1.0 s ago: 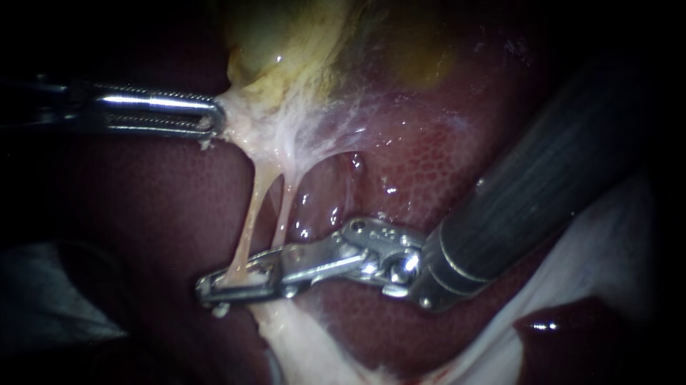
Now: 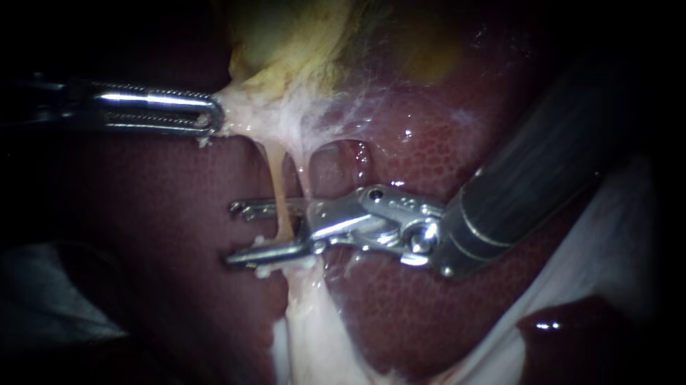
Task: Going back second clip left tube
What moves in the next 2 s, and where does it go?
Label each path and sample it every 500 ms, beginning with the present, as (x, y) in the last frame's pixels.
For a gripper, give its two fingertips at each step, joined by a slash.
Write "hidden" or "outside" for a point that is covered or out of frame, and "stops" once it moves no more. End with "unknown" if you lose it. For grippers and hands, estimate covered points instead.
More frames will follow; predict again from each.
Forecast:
white surgical clip: (282, 249) (281, 249) (281, 249) (285, 251) (300, 264)
white surgical clip: (285, 264) (284, 263) (283, 262) (287, 265) (301, 279)
gallbladder with two tubes: (310, 84) (309, 84) (308, 84) (313, 86) (325, 91)
left gripper: (222, 111)/(220, 127) (219, 111)/(217, 127) (217, 110)/(214, 127) (226, 111)/(224, 128) (258, 125)/(256, 140)
right gripper: (232, 207)/(226, 260) (310, 198)/(307, 257) (388, 189)/(387, 255) (416, 188)/(416, 256) (427, 187)/(428, 255)

